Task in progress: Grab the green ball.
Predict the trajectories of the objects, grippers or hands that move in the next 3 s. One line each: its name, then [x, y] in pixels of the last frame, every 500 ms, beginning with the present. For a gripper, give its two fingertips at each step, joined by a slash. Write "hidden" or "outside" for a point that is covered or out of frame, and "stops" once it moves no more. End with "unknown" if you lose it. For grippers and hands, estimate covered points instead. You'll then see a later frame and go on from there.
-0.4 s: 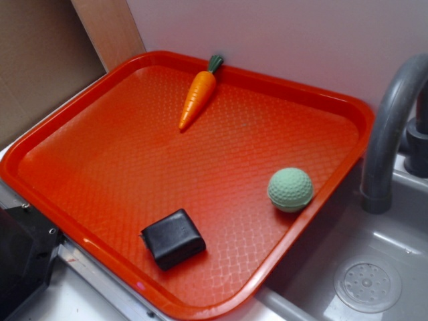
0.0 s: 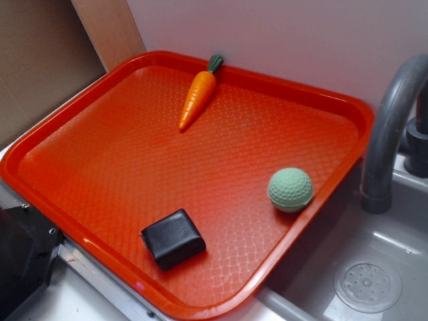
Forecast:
green dimpled ball: [290, 190] [291, 190] [291, 189] [289, 185] [286, 180] [281, 182] [194, 120]
black robot gripper: outside outside outside [280, 169]/[266, 223] [273, 169]/[268, 208] [265, 171]/[262, 201] [179, 106]/[171, 133]

